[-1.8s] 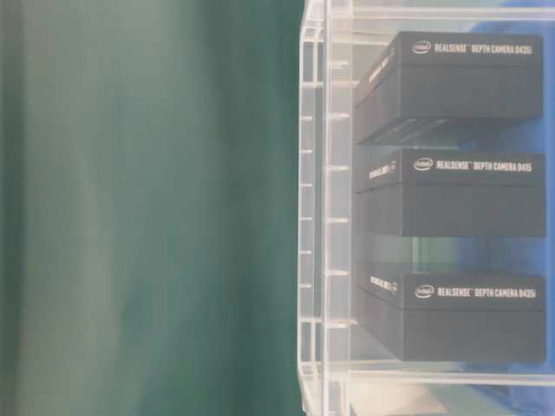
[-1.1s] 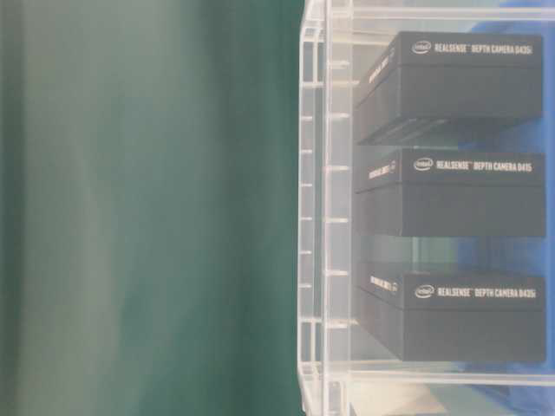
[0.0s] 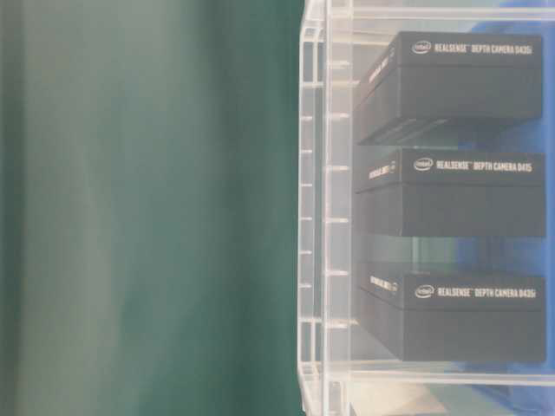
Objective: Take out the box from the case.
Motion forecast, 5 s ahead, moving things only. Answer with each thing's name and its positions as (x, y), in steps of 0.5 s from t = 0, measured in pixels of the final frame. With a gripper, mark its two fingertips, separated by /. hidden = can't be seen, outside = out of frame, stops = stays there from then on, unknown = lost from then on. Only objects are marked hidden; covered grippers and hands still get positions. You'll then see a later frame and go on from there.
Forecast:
right gripper: outside outside (245, 109)/(229, 192) (251, 134)/(234, 219) (258, 160)/(241, 247) (264, 161)/(248, 248) (283, 160)/(268, 248) (320, 158)/(309, 245) (357, 156)/(350, 242) (382, 153)/(376, 240) (406, 150)/(402, 237)

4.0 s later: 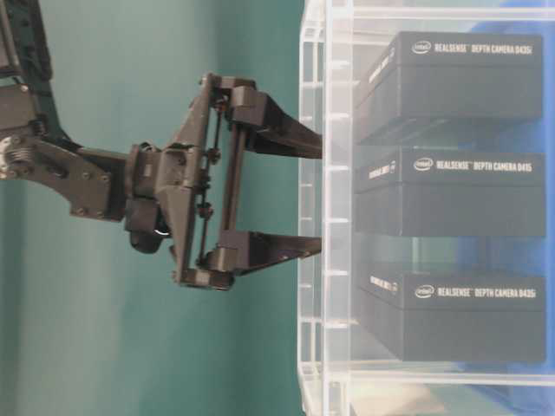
black RealSense D415 box: (453, 192) (453, 192) (453, 191) (453, 190) (447, 186) (362, 185) (280, 181) (220, 177) stops
right gripper: (357, 156)/(350, 242) (382, 153)/(376, 240) (406, 150)/(402, 237) (431, 147)/(428, 235) (420, 148)/(418, 230) (338, 148)/(335, 229) (262, 146)/(257, 226) (206, 143)/(199, 222) stops

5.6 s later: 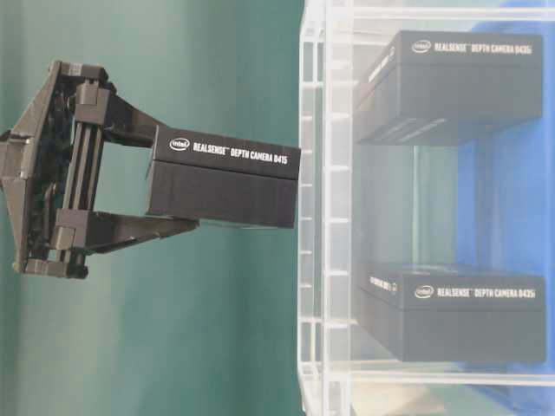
black RealSense D415 box: (225, 179) (221, 183) (199, 173) (170, 163) (233, 144) (467, 129) (553, 125) (553, 141) (553, 147) stops
right gripper: (207, 146)/(199, 224) (205, 146)/(193, 231) (180, 131)/(168, 246) (152, 115)/(140, 263) (200, 106)/(187, 241) (424, 96)/(416, 232) (553, 75)/(553, 224) (553, 78)/(553, 240) (553, 87)/(548, 251) (388, 113)/(352, 264) (303, 103)/(268, 241)

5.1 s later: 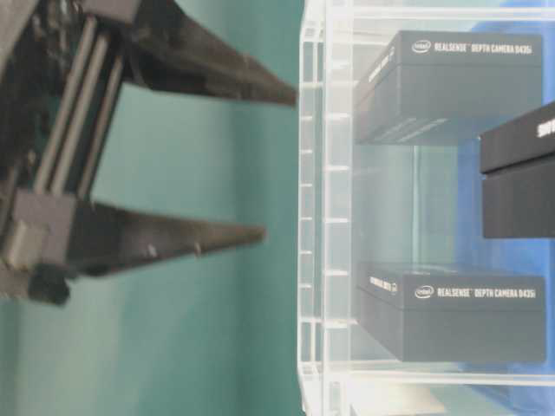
left gripper: outside outside outside outside outside outside outside outside (166, 395)/(185, 414) (166, 331)/(185, 385) (172, 254)/(191, 347)

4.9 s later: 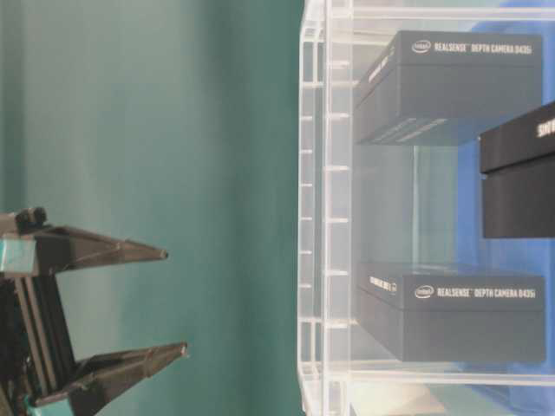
left gripper: (166, 254)/(186, 348) (188, 252)/(204, 347) (208, 253)/(221, 347) (211, 254)/(222, 347) (216, 254)/(227, 348) (244, 261)/(255, 355) (304, 265)/(313, 357) (358, 263)/(366, 354) (384, 263)/(391, 351) (399, 263)/(405, 349) (401, 274)/(406, 351)

